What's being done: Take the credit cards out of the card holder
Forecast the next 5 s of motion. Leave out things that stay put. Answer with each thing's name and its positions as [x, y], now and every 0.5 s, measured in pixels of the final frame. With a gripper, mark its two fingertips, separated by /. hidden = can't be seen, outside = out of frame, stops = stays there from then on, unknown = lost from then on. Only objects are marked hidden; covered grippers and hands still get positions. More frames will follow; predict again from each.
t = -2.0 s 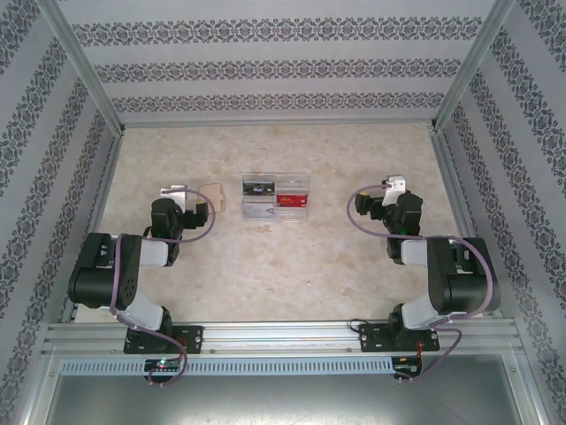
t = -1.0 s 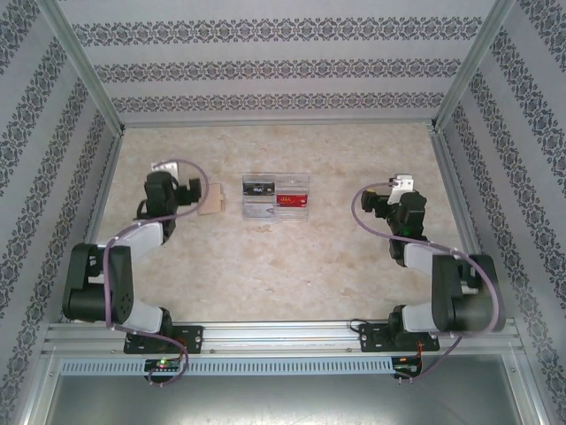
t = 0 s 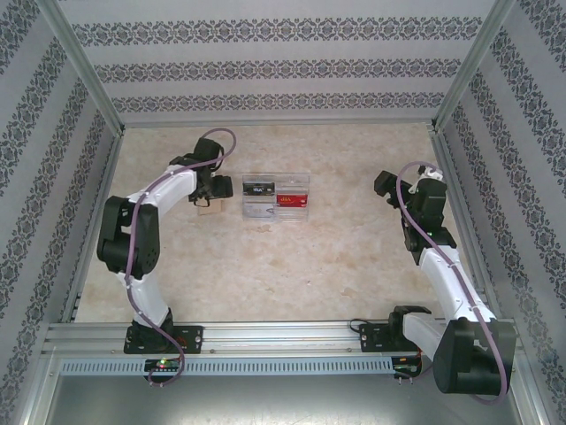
tan card holder: [210, 198] [210, 198] [222, 213] [236, 231] [256, 248] [253, 254] [253, 259] stops
robot's left gripper: [202, 195]/[225, 193] [203, 203]/[223, 203] [208, 200]/[209, 200] [219, 214]/[219, 214] [251, 250]/[252, 250] [243, 258]/[250, 255] [224, 259]/[240, 254] [236, 260]/[248, 257] [238, 262]/[250, 261] [240, 262]/[252, 262] [244, 260]/[247, 260]
robot's right gripper: [385, 175]/[410, 189] [382, 177]/[407, 191] [375, 177]/[401, 191] [359, 179]/[386, 189] [341, 177]/[370, 183] [332, 184]/[361, 187] [321, 191]/[351, 192] [308, 202]/[338, 200] [304, 213]/[334, 211] [305, 216]/[334, 215] [301, 221]/[330, 219]

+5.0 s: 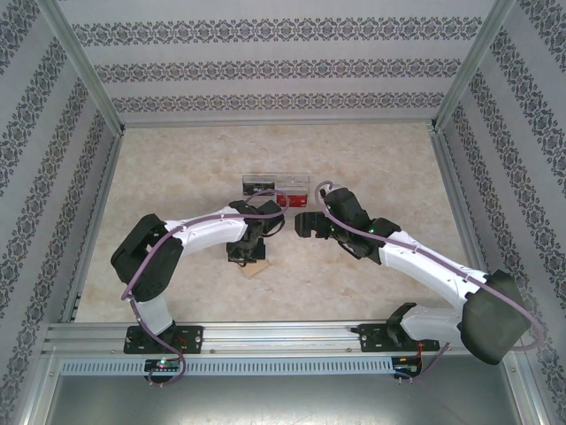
tan card holder: [253, 259] [261, 254] [264, 256] [264, 256] [264, 256] [264, 256] [264, 255] [272, 250] stops
robot's left gripper: [244, 260]/[247, 260] [255, 252]/[259, 253] [255, 235]/[268, 239] [257, 245]/[266, 245] [256, 251]/[265, 250] [254, 255]/[265, 254] [258, 255]/[259, 255] [262, 244]/[262, 244] [269, 234]/[270, 234] [266, 240]/[267, 240] [253, 244]/[254, 244]
robot's right gripper: [301, 221]/[330, 219] [302, 220]/[332, 220] [304, 220]/[335, 222] [309, 225]/[338, 228] [317, 230]/[344, 233] [315, 232]/[342, 234] [315, 232]/[342, 235] [302, 241]/[324, 242] [286, 242]/[303, 244] [286, 243]/[298, 246] [294, 243]/[295, 244]

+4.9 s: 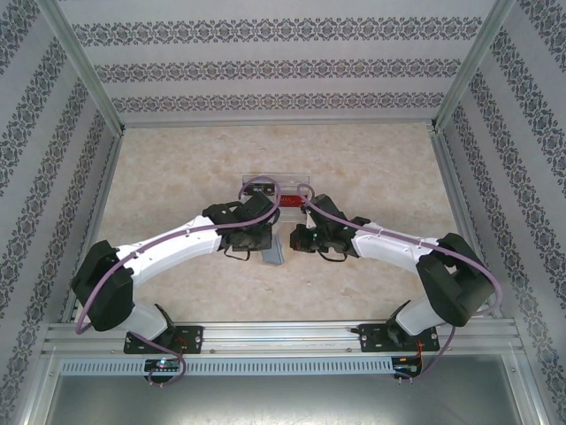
robot's left gripper: [261, 241]/[261, 241] [230, 250]/[248, 248] [254, 239]/[270, 235] [258, 252]/[273, 248] [260, 255]/[274, 250] [266, 253]/[284, 248] [263, 249]/[290, 242] [261, 241]/[273, 239] [260, 248]/[265, 247] [259, 252]/[263, 251] [261, 252]/[263, 251]
robot's right gripper: [292, 243]/[292, 243] [299, 248]/[300, 248] [300, 245]/[300, 246] [300, 246]/[300, 246] [300, 246]/[300, 246] [300, 246]/[300, 246] [300, 246]/[300, 246] [302, 233]/[309, 236] [283, 233]/[285, 234] [280, 243]/[283, 244] [281, 247]/[284, 248]

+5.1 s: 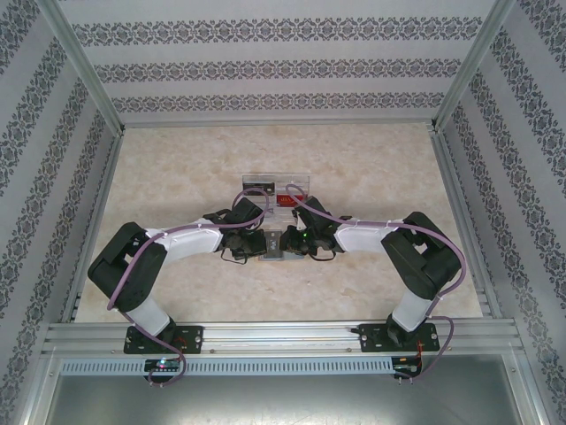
black credit card: [273, 244] [276, 244] [280, 244] [282, 243] [302, 239] [295, 218] [264, 190] [268, 205] stops
robot's left gripper: [261, 252]/[263, 251] [261, 251]/[262, 251] [261, 251]/[262, 251] [261, 251]/[262, 251] [260, 252]/[260, 252] [240, 237]/[264, 230] [194, 231]/[222, 217] [184, 238]/[213, 223] stops
robot's right gripper: [281, 247]/[284, 248] [284, 247]/[284, 247] [287, 246]/[292, 248] [288, 246]/[289, 247] [307, 241]/[308, 241] [302, 221]/[303, 221] [275, 198]/[275, 198] [262, 190]/[262, 190] [260, 191]/[260, 190] [261, 190]/[261, 189] [264, 188]/[264, 187]

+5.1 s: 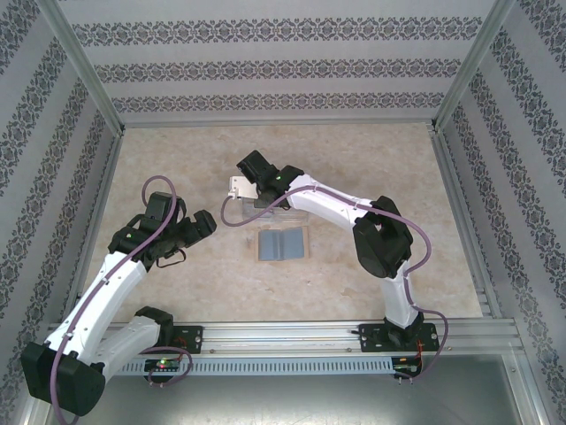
black credit card: [267, 200] [264, 200] [258, 190] stops
robot's left gripper: [181, 241]/[210, 225] [181, 241]/[209, 225] [186, 240]/[214, 225] [215, 240]/[237, 229] [248, 244]/[263, 239] [258, 247]/[270, 244] [260, 252]/[271, 249] [267, 251]/[283, 247] [267, 250]/[294, 243] [264, 242]/[286, 236] [259, 246]/[264, 245]
robot's right gripper: [264, 189]/[264, 186] [263, 193]/[264, 185] [265, 178]/[268, 172] [292, 209]/[299, 205] [307, 242]/[316, 242] [306, 246]/[309, 247] [306, 246]/[307, 246] [306, 246]/[307, 247] [304, 247]/[307, 247] [304, 238]/[310, 239] [284, 233]/[288, 234]

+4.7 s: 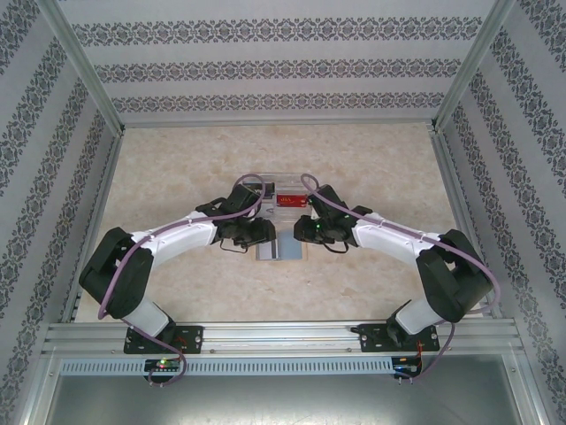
robot's left gripper: [261, 240]/[273, 237] [258, 251]/[262, 250] stops
robot's right gripper: [297, 234]/[303, 235] [281, 237]/[285, 238] [277, 241]/[280, 242] [278, 242]/[281, 244] [279, 245]/[279, 245] [286, 246]/[286, 246] [279, 245]/[281, 245] [279, 248]/[283, 249] [278, 249]/[279, 249] [282, 248]/[282, 248] [284, 248]/[286, 249]

